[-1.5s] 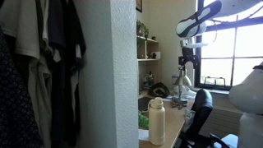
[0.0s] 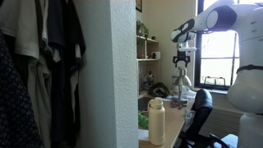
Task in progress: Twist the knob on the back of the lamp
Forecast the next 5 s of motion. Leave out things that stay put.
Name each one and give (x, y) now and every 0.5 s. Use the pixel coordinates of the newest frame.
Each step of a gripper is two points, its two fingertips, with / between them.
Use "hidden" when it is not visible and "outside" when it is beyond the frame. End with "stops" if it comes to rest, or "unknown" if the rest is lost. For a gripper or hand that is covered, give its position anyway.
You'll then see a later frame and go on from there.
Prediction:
gripper: (185, 67)/(176, 67) (186, 67)/(177, 67) (187, 68)/(179, 68) stops

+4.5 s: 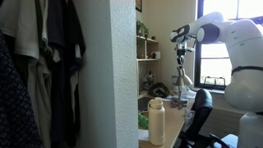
gripper: (181, 68)/(180, 69) (181, 69)/(180, 69) (180, 69)/(180, 69) (179, 69)/(180, 69) (180, 69)/(180, 69) (180, 69)/(181, 69) (180, 67)/(182, 67) (182, 64)/(180, 65) (186, 62)/(180, 62) (188, 61)/(179, 61) (191, 61)/(181, 61)

